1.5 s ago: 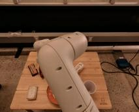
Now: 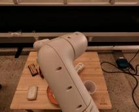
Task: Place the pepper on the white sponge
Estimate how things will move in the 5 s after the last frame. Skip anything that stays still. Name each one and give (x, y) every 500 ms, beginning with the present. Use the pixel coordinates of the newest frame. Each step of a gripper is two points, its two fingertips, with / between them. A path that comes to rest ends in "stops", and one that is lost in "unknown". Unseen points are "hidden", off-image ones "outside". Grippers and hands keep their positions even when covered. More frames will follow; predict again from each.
dark red pepper: (42, 73) (42, 73) (42, 73) hidden hidden hidden hidden hidden hidden (26, 87) (27, 90)
robot's right gripper: (35, 70)/(47, 70) (35, 70)/(47, 70) (35, 71)/(46, 70) (35, 73)/(47, 72) (36, 73)/(47, 72) (39, 73)/(45, 72) (44, 73)/(44, 72) (44, 72)/(45, 72) (38, 75)/(39, 75) (28, 85)/(29, 85) (27, 91)/(29, 91)

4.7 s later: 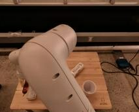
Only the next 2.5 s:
dark red pepper: (26, 87) (28, 92) (29, 92) (30, 92) (31, 92) (31, 91)
robot's right gripper: (27, 88)/(28, 88) (27, 93)/(32, 92) (24, 92)/(39, 91) (23, 91)/(39, 91) (23, 91)/(39, 91) (25, 88)/(41, 88)

